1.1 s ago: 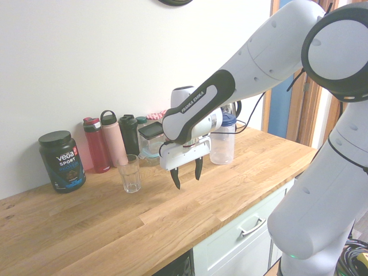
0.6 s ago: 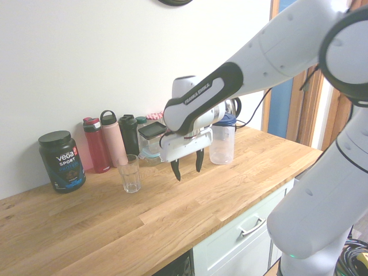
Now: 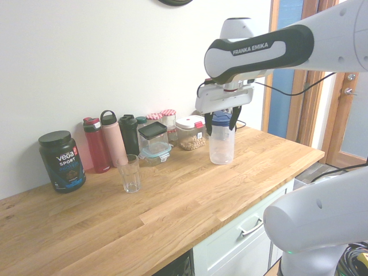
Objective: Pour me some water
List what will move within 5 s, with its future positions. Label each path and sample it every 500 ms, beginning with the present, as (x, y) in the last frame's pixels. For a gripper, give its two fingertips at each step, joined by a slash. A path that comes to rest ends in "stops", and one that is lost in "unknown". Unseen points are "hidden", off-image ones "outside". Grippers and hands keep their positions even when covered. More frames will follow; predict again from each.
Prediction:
clear pitcher with blue lid: (222, 139) (222, 139) (222, 139) (222, 139) (222, 139) (222, 139) (220, 133) (208, 124) (182, 130) (171, 138) (166, 144)
robot gripper: (210, 136)/(231, 130) (223, 138)/(241, 133) (222, 139)/(240, 134) (223, 138)/(238, 133) (225, 137)/(235, 134) (227, 136)/(234, 133) (228, 127)/(235, 125) (219, 114)/(224, 112) (192, 115)/(196, 112) (176, 119)/(180, 117) (167, 128)/(171, 126)

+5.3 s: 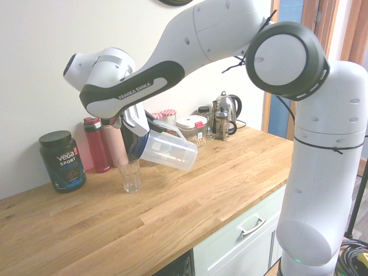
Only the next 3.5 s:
clear pitcher with blue lid: (164, 147) (162, 146) (177, 143) (194, 141) (201, 131) (209, 133) (213, 138) (218, 142)
robot gripper: (162, 132)/(167, 130) (159, 131)/(166, 130) (181, 129)/(186, 127) (204, 127)/(208, 124) (212, 125)/(217, 122) (221, 130)/(226, 127) (224, 136)/(230, 133) (228, 139)/(234, 135)

